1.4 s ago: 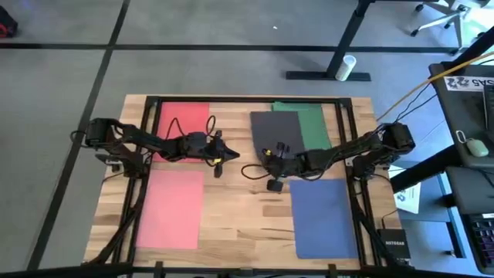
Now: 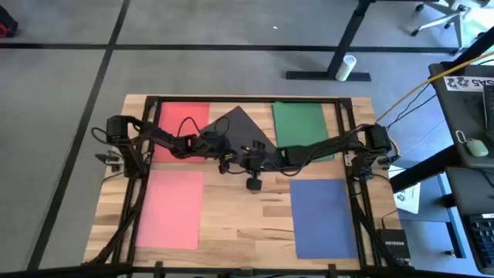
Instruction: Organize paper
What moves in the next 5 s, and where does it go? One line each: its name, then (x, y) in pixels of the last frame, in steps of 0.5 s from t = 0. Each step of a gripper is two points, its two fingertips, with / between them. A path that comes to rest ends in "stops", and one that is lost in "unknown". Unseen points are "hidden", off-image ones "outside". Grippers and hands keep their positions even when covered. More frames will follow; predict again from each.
black paper sheet: (239, 141) (238, 144) (237, 146) (236, 149) (236, 151) (236, 153) (235, 156) (234, 152) (233, 146) stops
left gripper: (240, 160)/(241, 158) (235, 162)/(236, 160) (229, 163)/(231, 162) (225, 165)/(227, 164) (225, 166)/(227, 165) (225, 164)/(228, 163) (220, 168)/(222, 167) (218, 167)/(220, 166) (222, 161)/(224, 161) stops
right gripper: (232, 160)/(232, 158) (241, 160)/(241, 158) (249, 160)/(249, 158) (255, 159)/(255, 156) (251, 156)/(251, 154) (250, 163)/(250, 160) (248, 163)/(248, 161) (247, 162)/(247, 160) (247, 161)/(247, 159) stops

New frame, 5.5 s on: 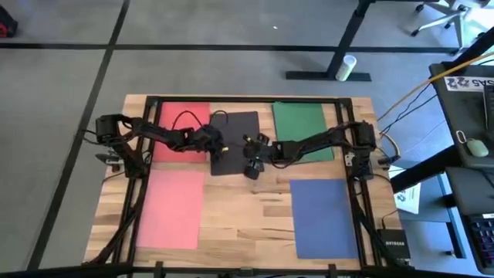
black paper sheet: (235, 143) (238, 148) (239, 151) (239, 151) (239, 151) (239, 151) (240, 168) (241, 176) (239, 181) (239, 181) (241, 189)
left gripper: (222, 158)/(224, 157) (222, 162)/(224, 161) (222, 166)/(225, 165) (224, 167)/(227, 167) (226, 169)/(229, 168) (228, 170)/(231, 169) (227, 187)/(230, 186) (225, 197)/(227, 196) (225, 208)/(227, 207) (232, 213)/(235, 213) (231, 215)/(233, 214)
right gripper: (243, 151)/(244, 149) (247, 139)/(247, 137) (248, 141)/(248, 138) (258, 144)/(258, 142) (268, 147)/(268, 145) (279, 151)/(279, 148) stops

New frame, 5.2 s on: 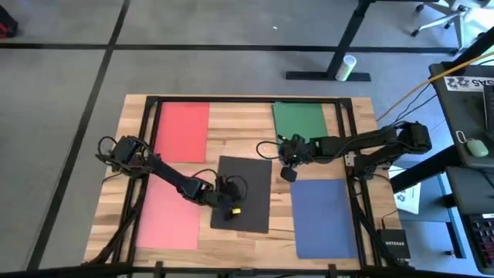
black paper sheet: (242, 194) (243, 201) (243, 203) (244, 206) (244, 208) (244, 208) (244, 212) (244, 217) stops
left gripper: (231, 219)/(233, 218) (232, 227)/(235, 226) (231, 227)/(233, 226) (230, 227)/(232, 226) (229, 224)/(231, 223) (228, 216)/(230, 215) (227, 216)/(229, 216) (227, 221)/(229, 220) (238, 217)/(241, 216) (251, 213)/(253, 213) (252, 211)/(255, 210)

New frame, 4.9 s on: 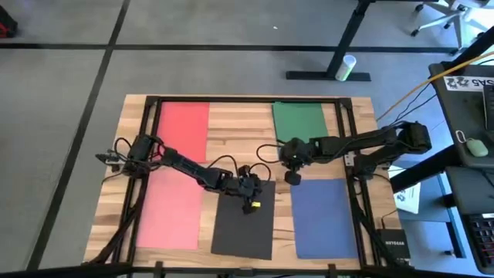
green paper sheet: (302, 132) (302, 132) (302, 132) (301, 132) (299, 135) (297, 138) (291, 138) (274, 141) (258, 143) (241, 139) (236, 138)
left gripper: (252, 212)/(255, 211) (251, 211)/(253, 210) (249, 212)/(251, 212) (249, 212)/(251, 212) (249, 212)/(251, 212) (249, 212)/(251, 212) (248, 208)/(250, 207) (247, 197)/(248, 196) (245, 187)/(246, 185) (237, 181)/(237, 179) (234, 181)/(234, 180)
right gripper: (279, 154)/(279, 152) (279, 157)/(279, 155) (276, 160)/(276, 158) (276, 159)/(276, 157) (273, 161)/(273, 158) (272, 162)/(272, 160) (268, 162)/(268, 160) (256, 163)/(256, 161) (244, 163)/(244, 161) (229, 157)/(229, 155) (222, 157)/(223, 155)

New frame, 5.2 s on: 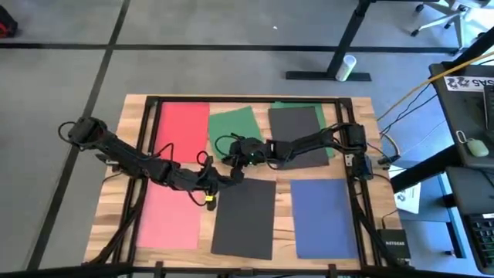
green paper sheet: (236, 141) (236, 140) (236, 140) (236, 140) (236, 142) (235, 146) (234, 151) (236, 150) stops
left gripper: (235, 182)/(235, 181) (228, 175)/(229, 173) (222, 167)/(223, 166) (224, 160)/(226, 158) (227, 159)/(228, 157) (227, 157)/(228, 156) (227, 155)/(228, 154) (230, 152)/(232, 151) (232, 151)/(233, 149) (237, 144)/(239, 143) (227, 140)/(228, 139)
right gripper: (222, 161)/(222, 159) (236, 158)/(236, 156) (251, 154)/(251, 152) (258, 156)/(258, 154) (259, 159)/(259, 156) (258, 160)/(258, 158) (256, 162)/(256, 159) stops

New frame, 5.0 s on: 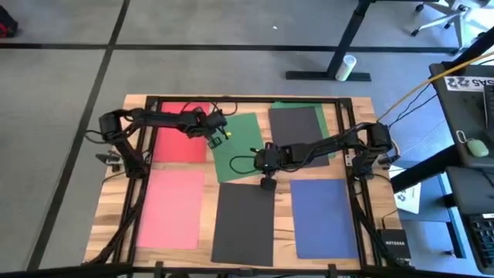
green paper sheet: (238, 147) (238, 146) (240, 145) (241, 144) (240, 143) (239, 142) (238, 140) stops
left gripper: (227, 140)/(228, 139) (228, 141)/(230, 141) (233, 142)/(234, 142) (232, 164)/(234, 163) (231, 177)/(232, 177) (230, 177)/(232, 176) (230, 176)/(232, 176) stops

